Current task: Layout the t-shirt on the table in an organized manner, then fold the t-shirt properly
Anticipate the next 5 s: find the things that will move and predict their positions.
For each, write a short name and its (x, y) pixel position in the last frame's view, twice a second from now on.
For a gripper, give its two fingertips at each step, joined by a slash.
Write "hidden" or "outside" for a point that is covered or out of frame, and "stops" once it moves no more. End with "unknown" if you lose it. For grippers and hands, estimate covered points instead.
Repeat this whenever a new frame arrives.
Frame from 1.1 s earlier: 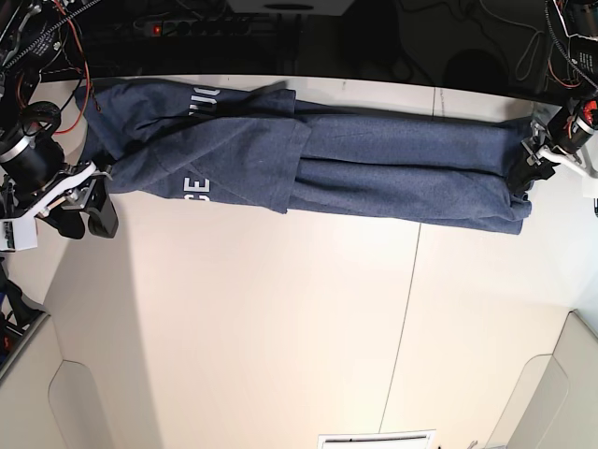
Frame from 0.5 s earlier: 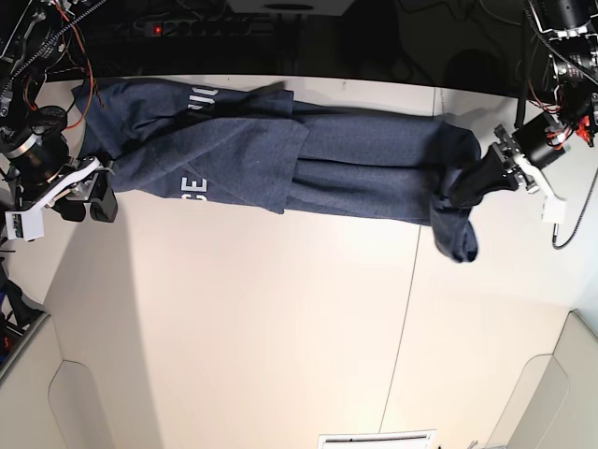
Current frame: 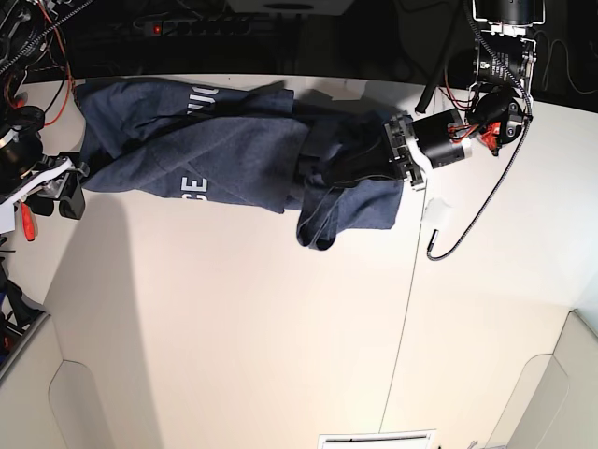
navy t-shirt with white lettering: (235, 152) (230, 149) (237, 146) (237, 146) (240, 147) (263, 152) (315, 156) (325, 157) (314, 154) stops
robot's left gripper: (337, 176)/(336, 176) (307, 172)/(295, 166) (334, 194)/(322, 188) (336, 200)/(324, 194) (337, 200)/(325, 195) (437, 175)/(436, 175) (408, 143)/(407, 143) (406, 159)/(405, 159) (432, 186)/(432, 186) (324, 167)/(324, 167) (308, 139)/(308, 139)
robot's right gripper: (76, 216)/(51, 213) (78, 217)/(53, 214) (19, 181)/outside (93, 142)/(80, 129) (108, 133)/(108, 132) (134, 175)/(133, 175) (340, 167)/(339, 168) (403, 161)/(380, 175) (400, 234)/(388, 243) (231, 243)/(231, 243) (285, 186)/(285, 186)

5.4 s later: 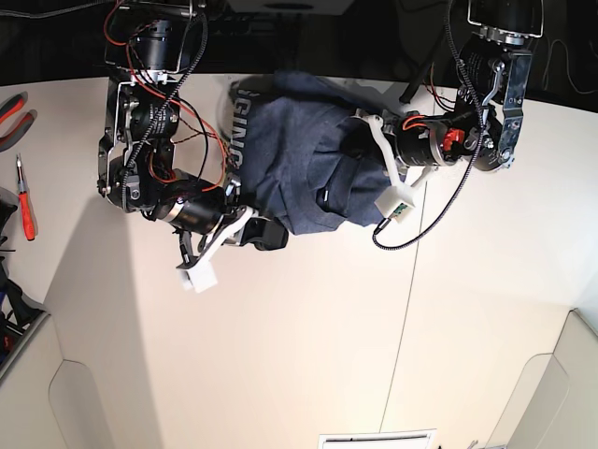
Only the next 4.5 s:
navy t-shirt with white lettering: (312, 152) (323, 166) (329, 185) (322, 191) (316, 197) (224, 217) (131, 214) (93, 200) stops
robot's left gripper: (349, 150)/(348, 149) (367, 180)/(367, 180) (338, 226)/(338, 226) (437, 353)/(436, 353) (461, 273)/(460, 272) (456, 264)/(456, 264) (456, 262)/(455, 262) (474, 295)/(473, 294) (590, 112)/(589, 111) outside
robot's right gripper: (282, 242)/(282, 242) (255, 204)/(255, 204) (277, 159)/(277, 159) (288, 245)/(288, 245) (328, 192)/(328, 192) (199, 186)/(199, 187) (99, 180)/(98, 180) (84, 285)/(83, 285) (70, 104)/(69, 105) outside

